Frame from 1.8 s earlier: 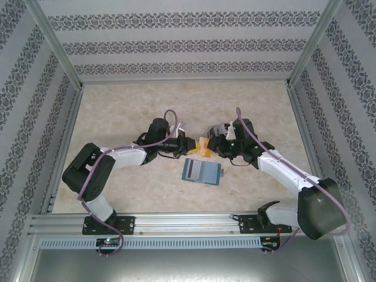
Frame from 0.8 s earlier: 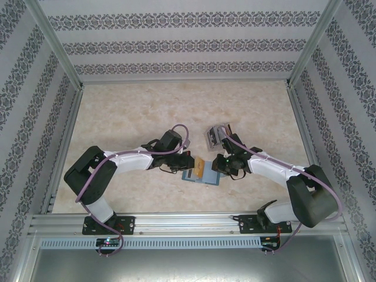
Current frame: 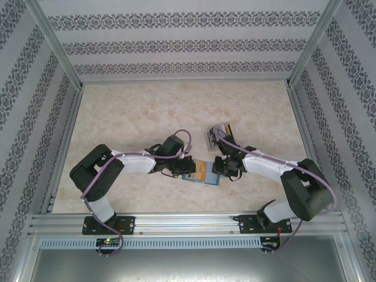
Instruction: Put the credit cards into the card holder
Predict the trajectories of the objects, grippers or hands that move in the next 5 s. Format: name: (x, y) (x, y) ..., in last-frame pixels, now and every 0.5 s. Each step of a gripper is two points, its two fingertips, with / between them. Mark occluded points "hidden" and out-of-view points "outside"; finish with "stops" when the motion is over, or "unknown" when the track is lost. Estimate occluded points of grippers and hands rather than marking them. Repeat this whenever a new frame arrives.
robot's left gripper: (196, 171)/(196, 171) (200, 172)/(200, 172) (201, 173)/(204, 173) (200, 173)/(206, 173) (201, 174)/(208, 174) (197, 168)/(207, 170) (186, 162)/(199, 163) (179, 166)/(192, 164) (183, 167)/(192, 166) (199, 164)/(206, 163) (205, 169)/(211, 167)
robot's right gripper: (215, 171)/(219, 172) (215, 171)/(219, 172) (215, 171)/(219, 172) (220, 172)/(222, 173) (219, 172)/(222, 172) (219, 171)/(222, 172) (219, 171)/(222, 172) (219, 171)/(222, 172) (219, 171)/(222, 172) (218, 171)/(221, 172) (229, 165)/(235, 168)

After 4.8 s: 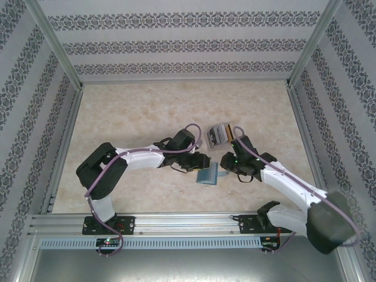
robot's left gripper: (203, 168)/(210, 167) (206, 170)/(213, 168) (206, 170)/(213, 168) (206, 170)/(213, 168) (196, 161)/(205, 160) (196, 172)/(202, 171) (200, 172)/(205, 171) stops
robot's right gripper: (224, 163)/(229, 165) (227, 171)/(230, 173) (226, 172)/(229, 174) (228, 173)/(228, 173) (228, 173)/(228, 173) (226, 172)/(226, 172) (222, 169)/(222, 169) (214, 169)/(214, 169) (212, 171)/(212, 171) stops

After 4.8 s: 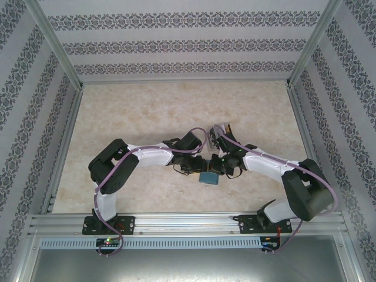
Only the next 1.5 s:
robot's left gripper: (200, 172)/(205, 171) (194, 168)/(200, 168) (121, 136)/(143, 131) (101, 141)/(122, 137)
robot's right gripper: (211, 171)/(211, 171) (214, 157)/(226, 160) (253, 145)/(274, 148) (247, 132)/(267, 134)

